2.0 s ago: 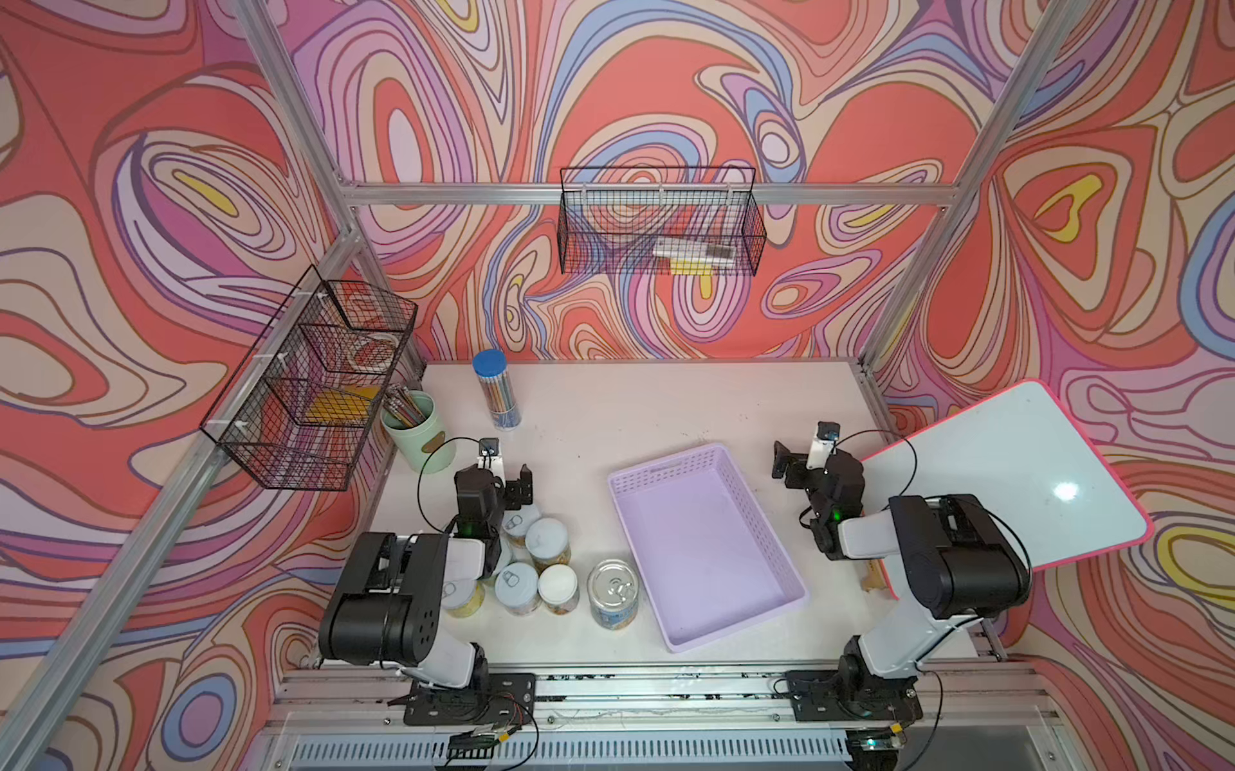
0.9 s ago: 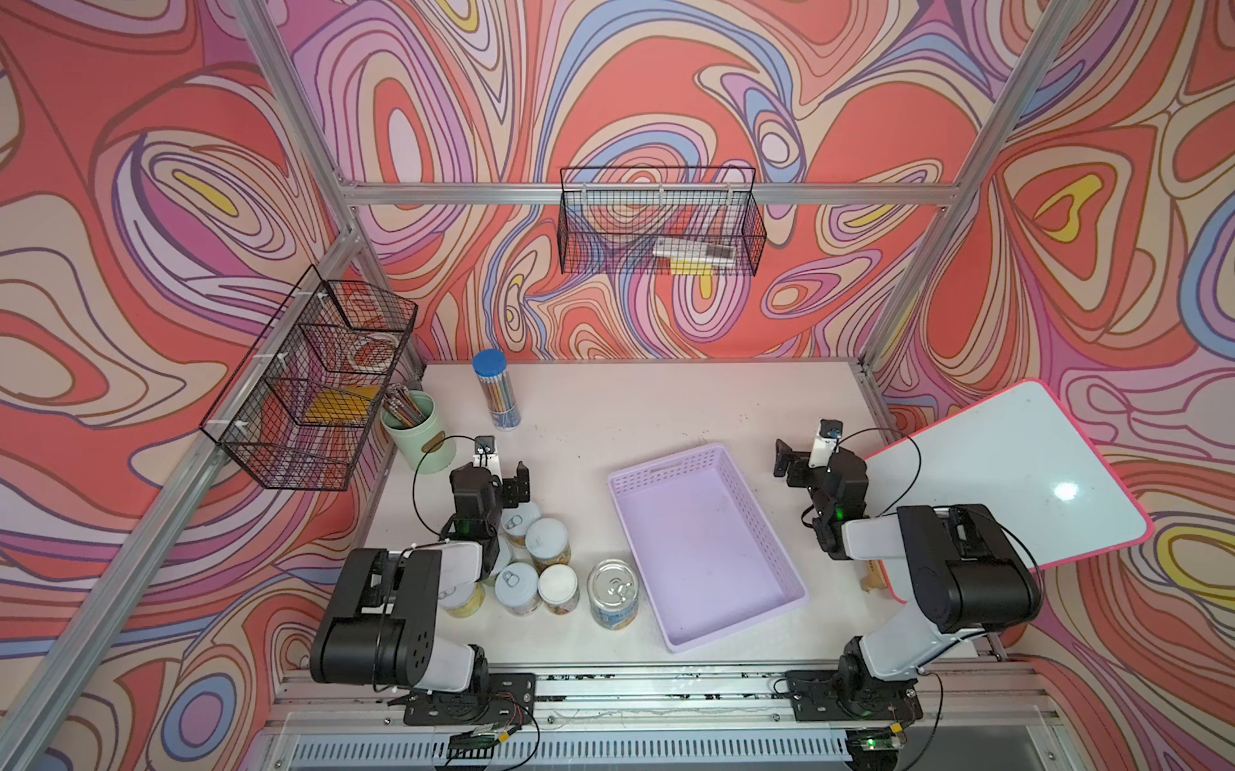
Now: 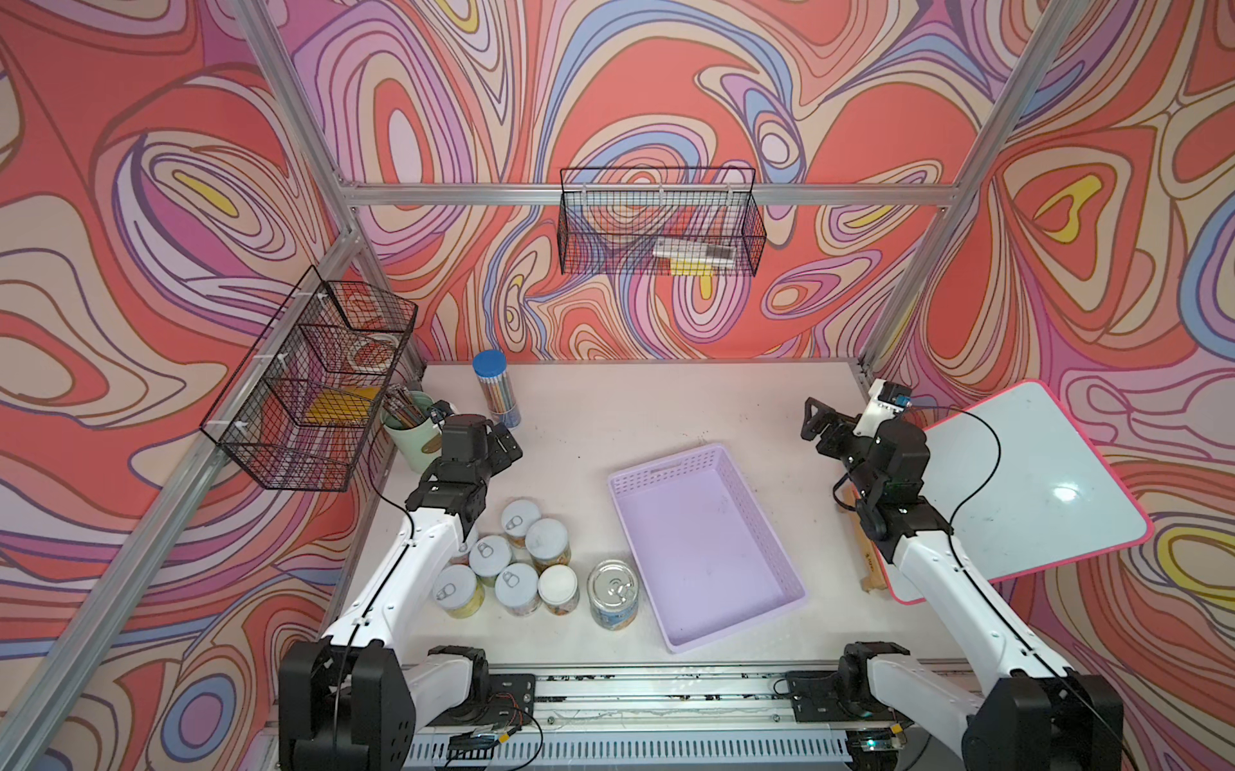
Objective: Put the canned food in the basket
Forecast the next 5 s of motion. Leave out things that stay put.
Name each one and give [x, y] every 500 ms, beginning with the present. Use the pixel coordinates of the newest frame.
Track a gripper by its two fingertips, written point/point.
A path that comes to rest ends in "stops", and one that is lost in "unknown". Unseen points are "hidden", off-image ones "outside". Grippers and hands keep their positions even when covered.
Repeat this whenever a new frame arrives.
robot's left gripper: [461, 458]/[504, 433] [522, 462]/[569, 449] [542, 480]/[590, 474] [539, 511]/[586, 507] [535, 532]/[574, 516] [528, 519]/[557, 494] [517, 522]/[543, 493] [508, 519]/[538, 492] [507, 522]/[538, 495] [508, 522]/[538, 495] [513, 506]/[544, 482]
robot's right gripper: [809, 401]/[855, 417] [755, 428]/[796, 439] [689, 455]/[731, 455] [630, 509]/[667, 484] [609, 568]/[637, 523] [590, 600]/[617, 550] [594, 606]/[622, 557] [595, 612]/[622, 561] [597, 610]/[621, 564] [597, 609]/[622, 564] [586, 583]/[616, 539]

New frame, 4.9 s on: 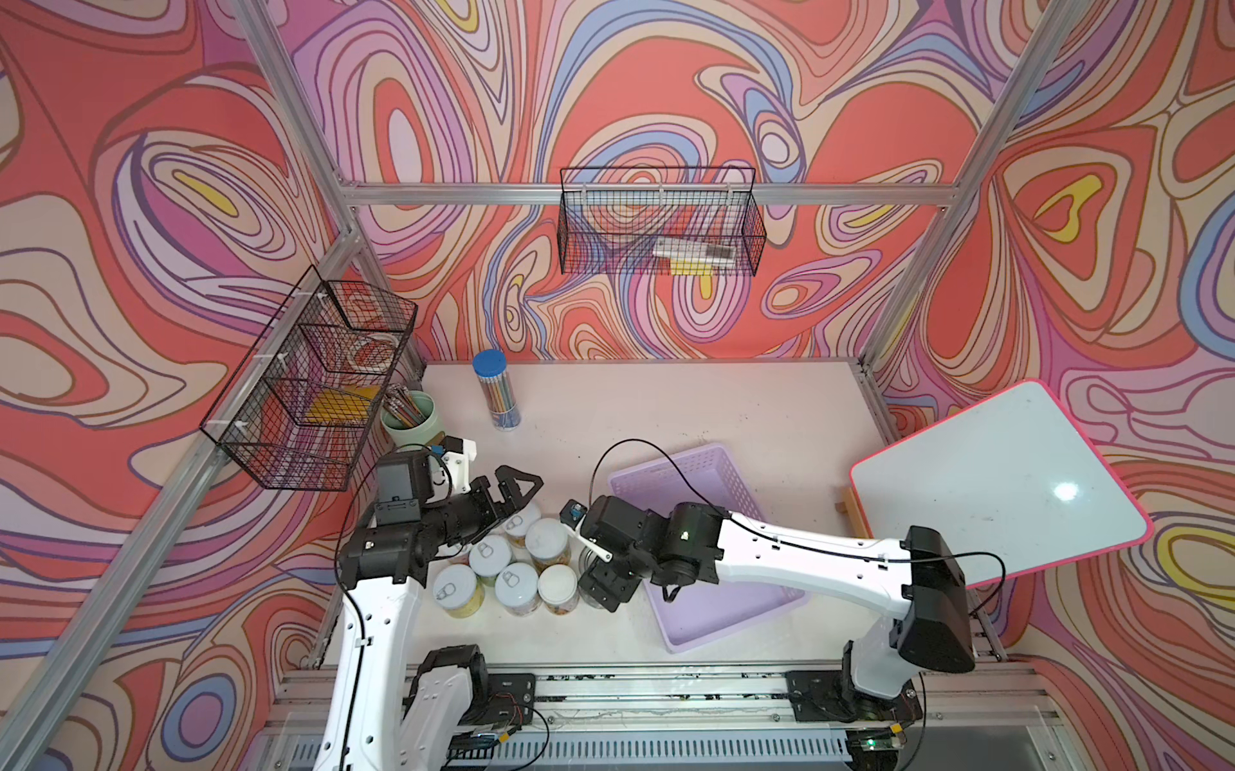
large blue-labelled can: [606, 582] [616, 555] [660, 513] [696, 490] [705, 483] [706, 479] [705, 474] [703, 474] [699, 474] [705, 468] [706, 465]
robot's left gripper: [509, 507]/[540, 482] [530, 496]/[564, 477] [562, 487]/[601, 476] [604, 494]/[648, 494] [609, 501]/[653, 504] [608, 506]/[645, 508] [610, 497]/[636, 499] [606, 488]/[624, 491] [604, 475]/[615, 477] [609, 463]/[617, 465] [609, 463]/[617, 464]
robot's right gripper: [586, 587]/[616, 543] [600, 556]/[633, 515] [645, 505]/[685, 476] [684, 484]/[726, 465] [689, 470]/[730, 457] [689, 468]/[729, 456] [687, 460]/[727, 449] [685, 463]/[725, 453] [683, 463]/[723, 454] [688, 458]/[729, 449] [688, 453]/[728, 444]

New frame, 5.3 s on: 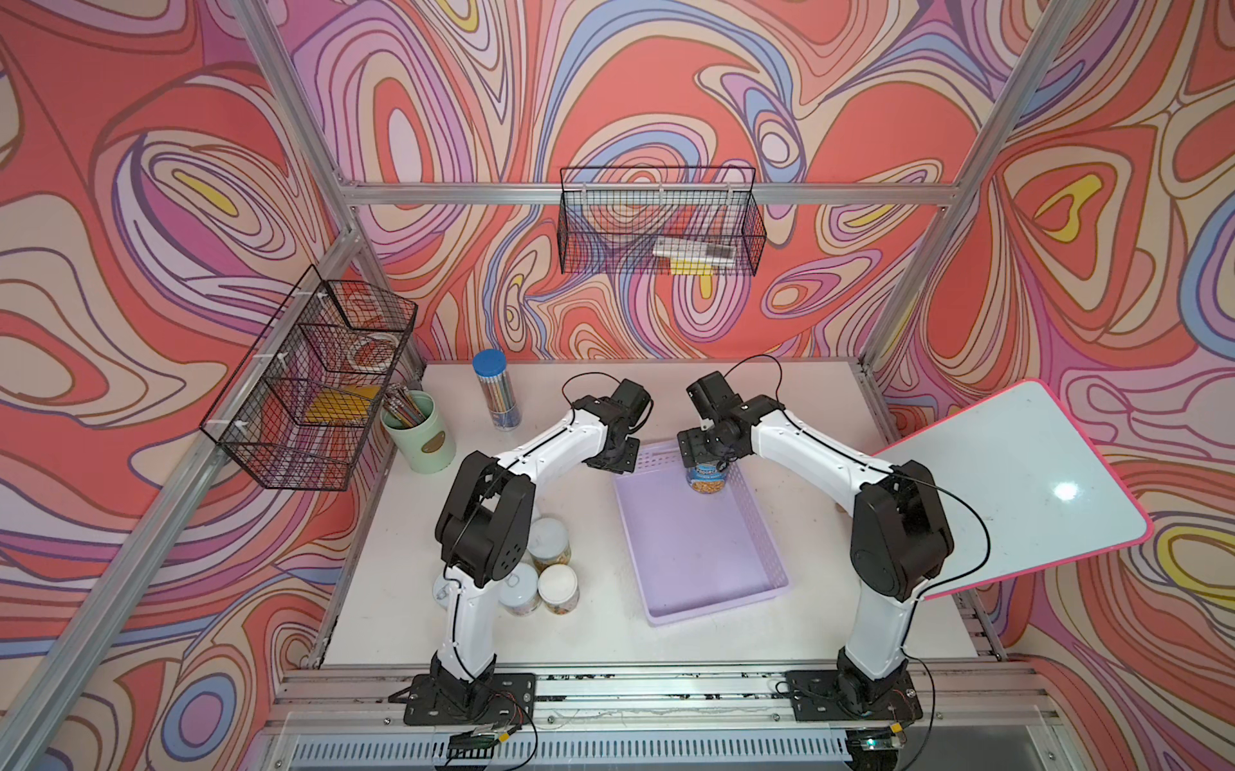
robot's left gripper: [609, 463]/[617, 464] [608, 462]/[616, 464] [600, 455]/[608, 457] [599, 452]/[608, 454] [579, 453]/[614, 460] [521, 488]/[567, 492] [470, 528]/[522, 512] [467, 532]/[502, 498] stops
robot's right gripper: [687, 453]/[729, 444] [695, 441]/[743, 436] [728, 492]/[760, 496] [712, 515]/[739, 519] [727, 500]/[765, 505] [652, 493]/[692, 485] [586, 507]/[625, 490] [542, 530]/[585, 503] [525, 549]/[566, 516] stops

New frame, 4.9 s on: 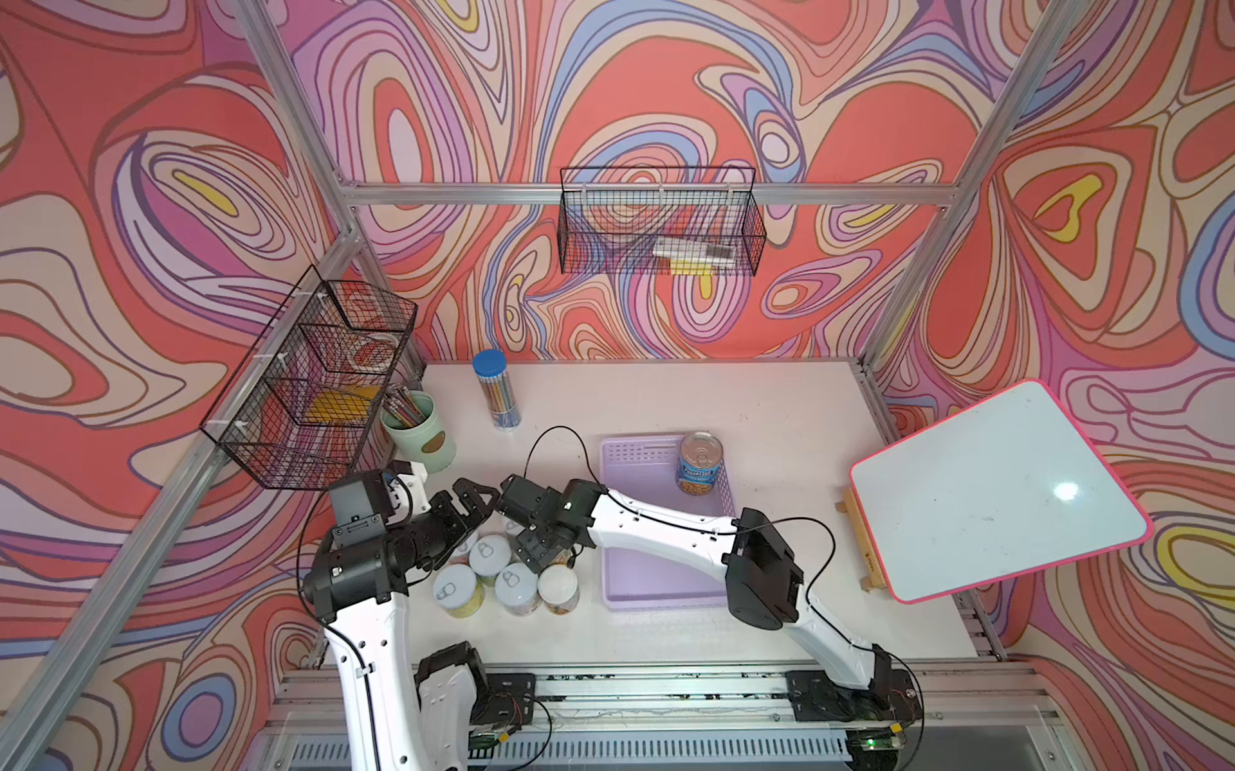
yellow can with grey lid: [548, 542] [548, 542] [546, 538] [550, 528] [610, 498] [669, 507] [695, 504] stops
robot's left gripper: [466, 528]/[497, 494] [465, 527]/[497, 493] [460, 523]/[493, 490] [459, 522]/[492, 489] [496, 512]/[535, 488] [548, 500]/[592, 489] [587, 497]/[633, 494] stops
robot's right gripper: [528, 552]/[561, 521] [529, 552]/[560, 523] [525, 539]/[559, 510] [536, 530]/[571, 501] [596, 494]/[635, 472] [656, 500]/[697, 486] [679, 486]/[719, 479] [685, 489]/[724, 483] [685, 492]/[723, 486] [686, 489]/[725, 483] [685, 484]/[728, 478]

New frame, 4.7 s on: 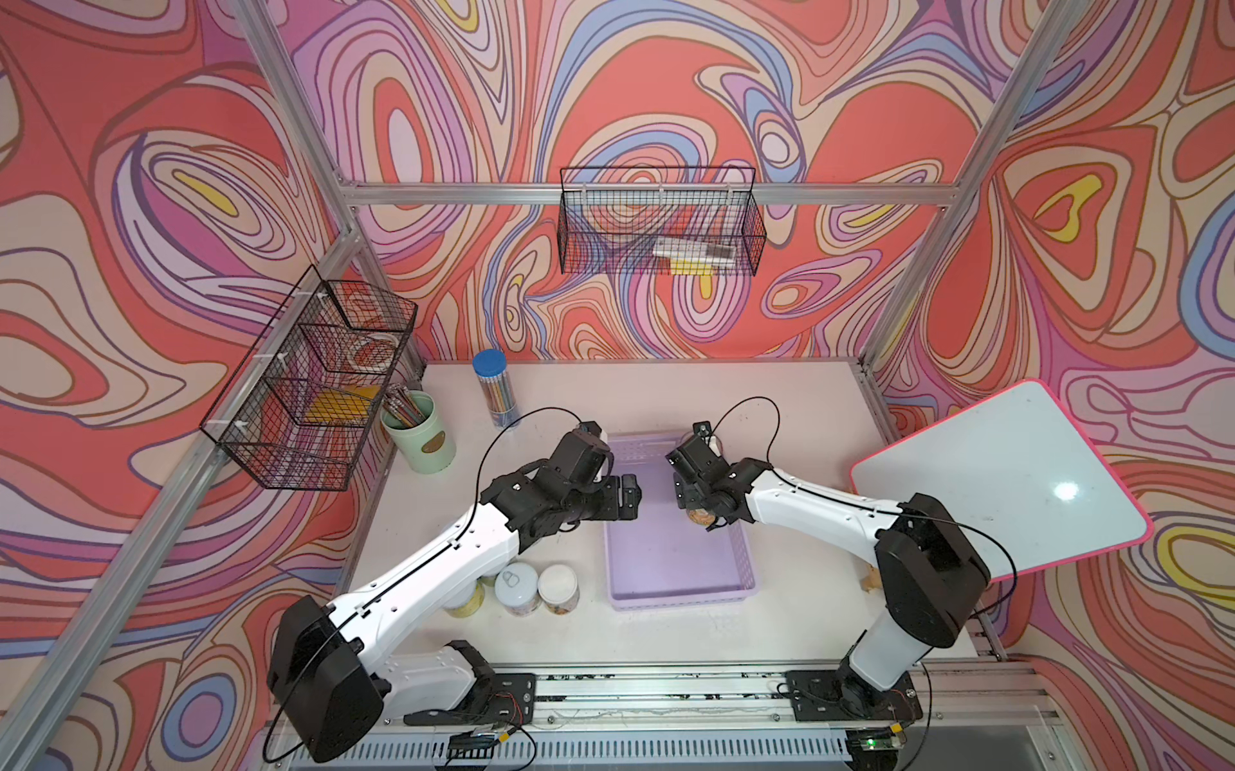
robot's left gripper: [594, 496]/[640, 495] [582, 496]/[629, 495] [529, 522]/[583, 522] [521, 561]/[577, 561] [531, 592]/[584, 581] [539, 593]/[585, 576] stops
robot's right gripper: [687, 484]/[729, 479] [676, 480]/[721, 475] [631, 481]/[675, 473] [632, 476]/[674, 459] [662, 467]/[698, 454] [662, 493]/[688, 469] stops

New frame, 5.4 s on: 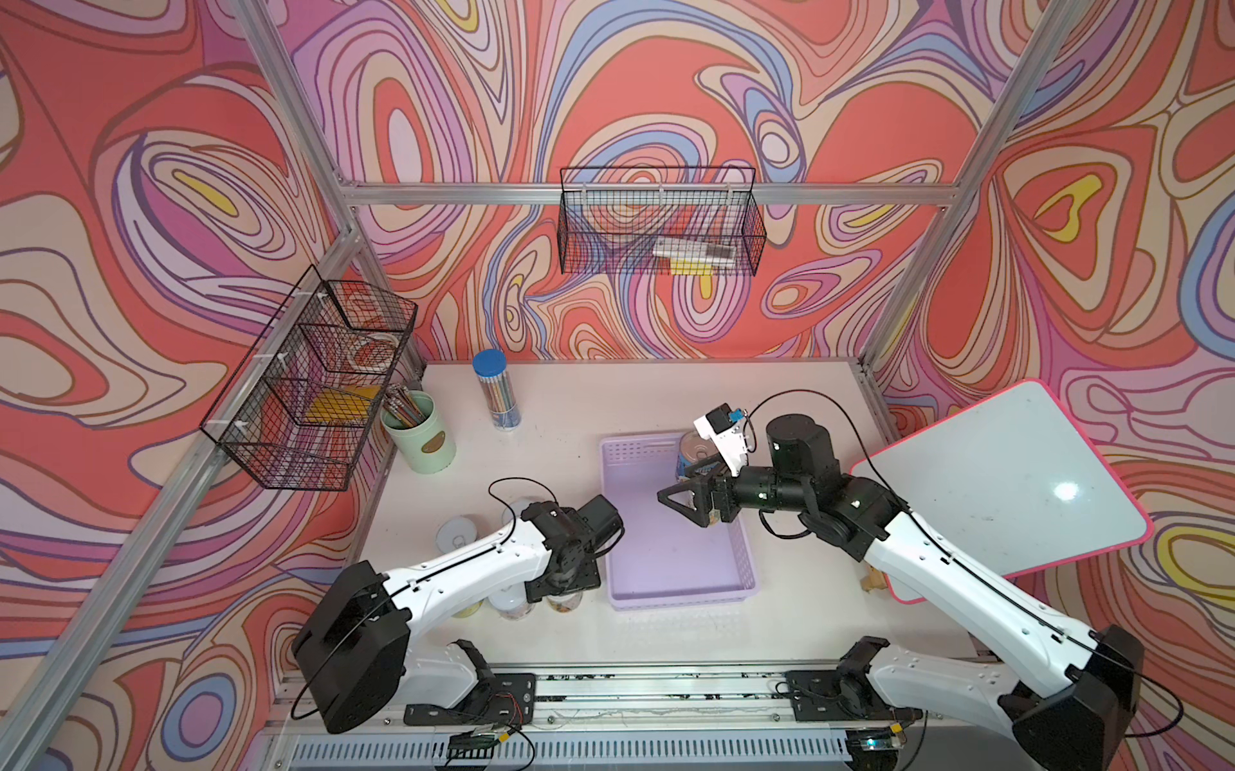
small can with white lid: [563, 588] [560, 578] hidden [623, 528] [656, 533] [681, 540] hidden hidden hidden hidden [716, 536]
robot's left gripper: [542, 589]/[581, 580] [538, 579]/[575, 570] [548, 539]/[586, 538] [589, 520]/[626, 527] [633, 521]/[667, 531] [662, 533]/[696, 543] [678, 530]/[712, 540] [692, 524]/[726, 533] [699, 525]/[733, 535] [701, 525]/[734, 535] [700, 520]/[743, 532]
robot's right gripper: [660, 495]/[685, 473] [662, 495]/[687, 473] [674, 485]/[701, 460] [686, 491]/[719, 468] [708, 504]/[748, 492] [739, 511]/[788, 516] [749, 507]/[798, 522] [758, 496]/[803, 518] stops

